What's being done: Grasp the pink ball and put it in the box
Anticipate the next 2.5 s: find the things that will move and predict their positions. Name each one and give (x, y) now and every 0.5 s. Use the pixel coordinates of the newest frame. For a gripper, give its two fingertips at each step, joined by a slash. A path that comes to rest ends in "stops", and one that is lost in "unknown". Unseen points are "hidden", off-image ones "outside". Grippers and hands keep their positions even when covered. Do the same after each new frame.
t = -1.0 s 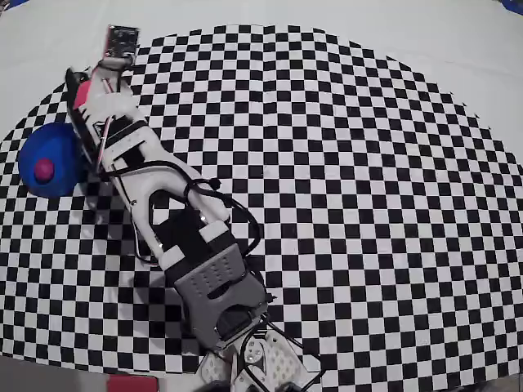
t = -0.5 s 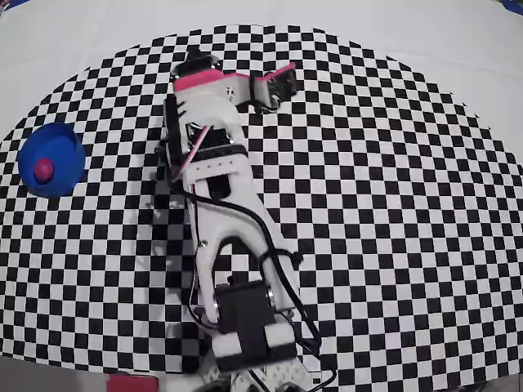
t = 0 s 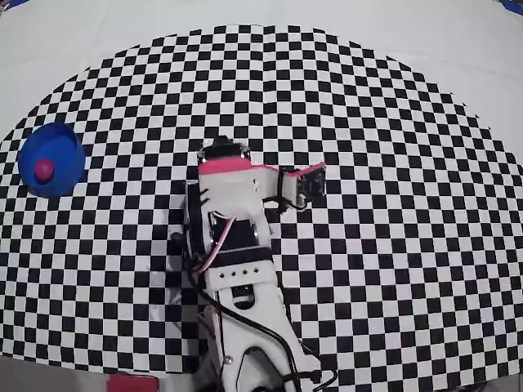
gripper: (222, 117)/(222, 116) (236, 161)/(236, 161) (242, 168)/(242, 168) (256, 177)/(256, 177) stops

